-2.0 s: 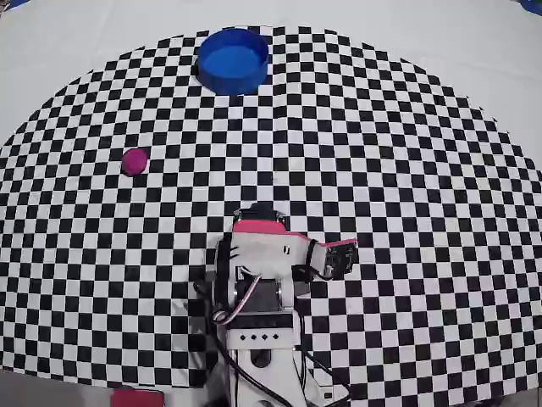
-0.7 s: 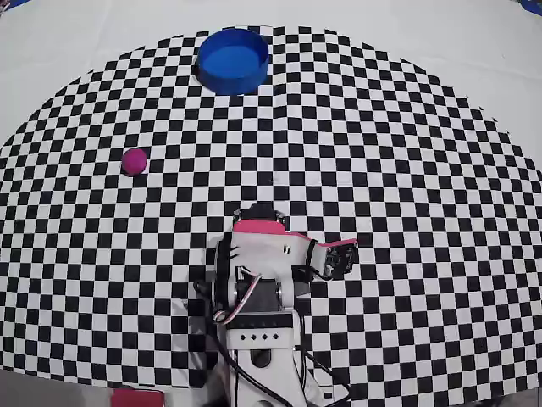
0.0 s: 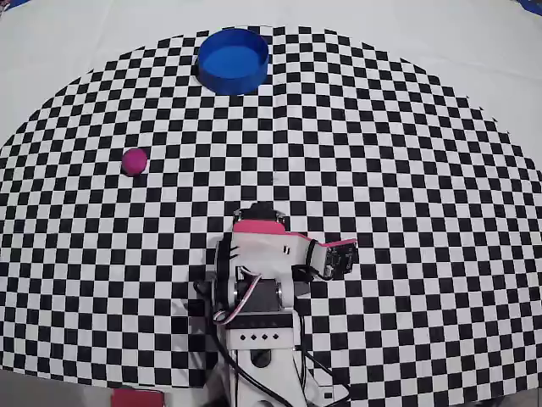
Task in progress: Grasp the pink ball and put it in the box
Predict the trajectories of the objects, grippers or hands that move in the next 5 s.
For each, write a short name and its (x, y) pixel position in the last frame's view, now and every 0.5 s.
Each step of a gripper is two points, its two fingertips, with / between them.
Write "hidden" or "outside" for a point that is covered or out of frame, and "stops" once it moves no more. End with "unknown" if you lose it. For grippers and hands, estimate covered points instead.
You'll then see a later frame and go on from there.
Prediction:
gripper: (261, 187)/(261, 186) (261, 187)/(261, 186) (261, 187)/(261, 186) (261, 187)/(261, 186) (261, 187)/(261, 186) (261, 187)/(261, 186) (261, 182)/(261, 181) (263, 151)/(263, 150) (268, 127)/(251, 124) (268, 105)/(238, 107) (268, 102)/(238, 104)

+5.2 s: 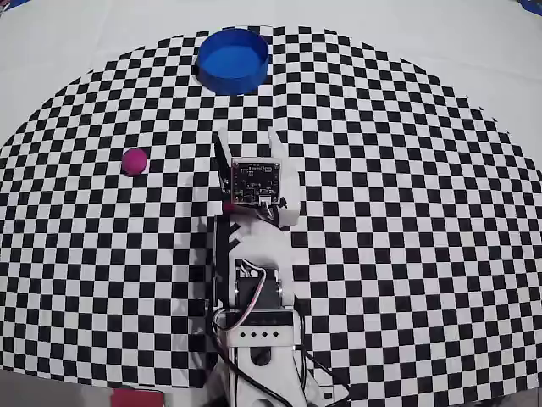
gripper: (268, 102)/(238, 104) (258, 104)/(228, 107) (224, 108)/(195, 115) (192, 117)/(156, 130) (158, 130)/(124, 147) (151, 135)/(118, 154) (151, 137)/(119, 155) (151, 141)/(121, 159) (149, 138)/(120, 155) (148, 136)/(119, 153) (145, 130)/(117, 147)

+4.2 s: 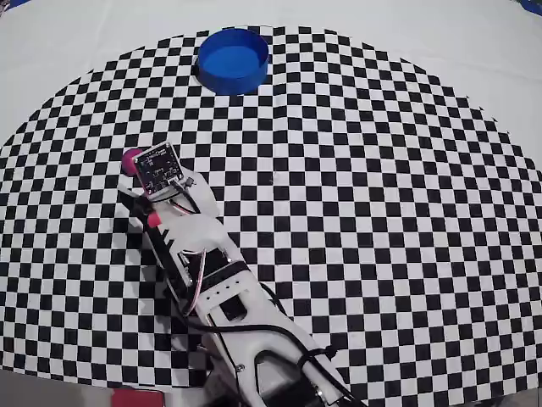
gripper: (149, 138)/(120, 155) (147, 134)/(118, 150) (144, 129)/(116, 146) (142, 126)/(115, 142) (146, 122)/(119, 138) (147, 123)/(121, 138) (145, 120)/(119, 135) (146, 124)/(121, 138) (142, 120)/(117, 135) (144, 127)/(120, 141) (139, 120)/(114, 134)

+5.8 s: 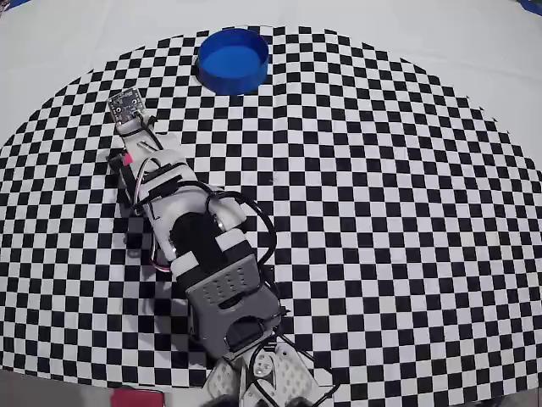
gripper: (138, 119)/(114, 133) (137, 118)/(113, 133) (138, 121)/(115, 135) (138, 120)/(114, 134) (138, 121)/(115, 135) (139, 122)/(115, 136) (139, 123)/(115, 137) (139, 124)/(128, 131) (137, 119)/(126, 125) (132, 103)/(120, 110) (143, 89)/(130, 95)

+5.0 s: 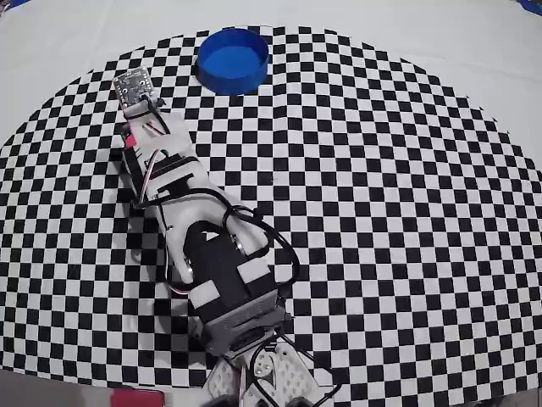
gripper: (143, 89)/(130, 95) (161, 80)/(148, 85) (174, 74)/(160, 79) (196, 68)/(182, 72) (211, 64)/(197, 67) (224, 44)/(210, 47) (233, 34)/(219, 36) (238, 28)/(224, 30) (245, 25)/(231, 27) (243, 22)/(229, 24) (242, 17)/(229, 19)

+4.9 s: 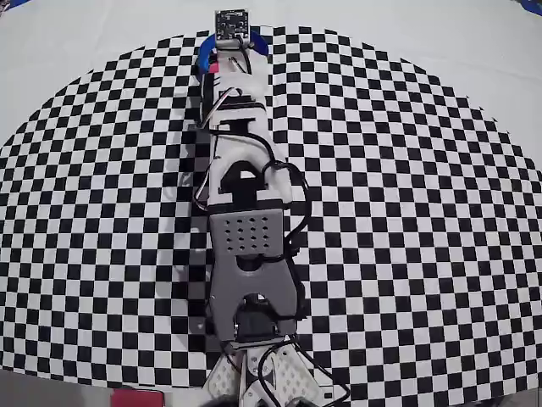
gripper: (242, 18)/(229, 19) (242, 12)/(228, 14) (242, 9)/(228, 11) (242, 8)/(229, 10) (248, 8)/(235, 9) stops

